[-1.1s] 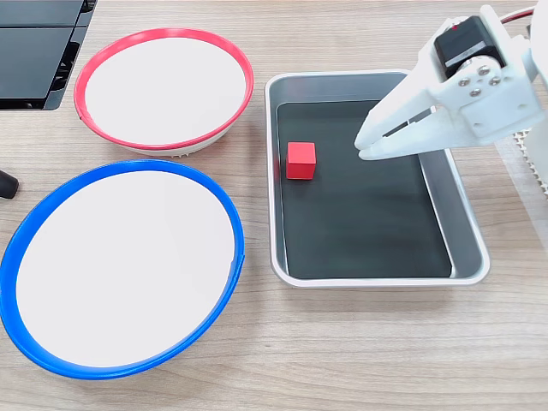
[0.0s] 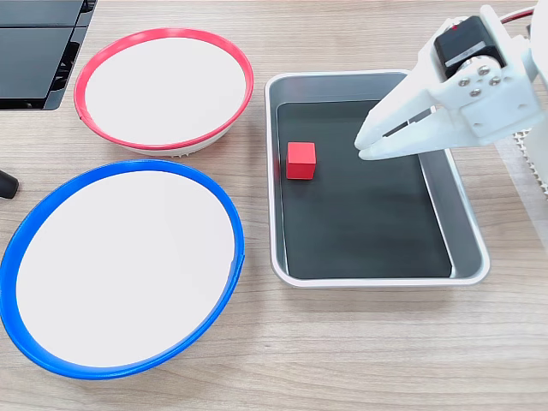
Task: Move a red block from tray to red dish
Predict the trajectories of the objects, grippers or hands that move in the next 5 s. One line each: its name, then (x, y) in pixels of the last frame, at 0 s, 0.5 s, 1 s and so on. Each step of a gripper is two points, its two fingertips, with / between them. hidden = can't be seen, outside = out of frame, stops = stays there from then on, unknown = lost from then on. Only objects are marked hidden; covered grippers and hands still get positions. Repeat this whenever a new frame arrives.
red block: (301, 161) (301, 161) (301, 161) (301, 161) (301, 161) (305, 155) (313, 146) (310, 126) (285, 52) hidden (159, 93)
white robot gripper: (357, 146)/(360, 156) (348, 72)/(351, 80) outside (303, 81)/(334, 102) (306, 122)/(331, 156) (306, 134)/(303, 163) (311, 135)/(308, 157) (317, 120)/(318, 140) (289, 51)/(281, 68) outside (167, 84)/(147, 96)

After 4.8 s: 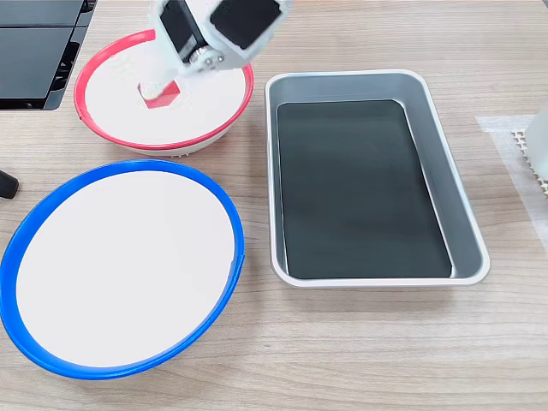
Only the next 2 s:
red block: (159, 89) (159, 98) (158, 107) stops
white robot gripper: (167, 84)/(147, 96) outside outside outside (356, 148)/(362, 158)

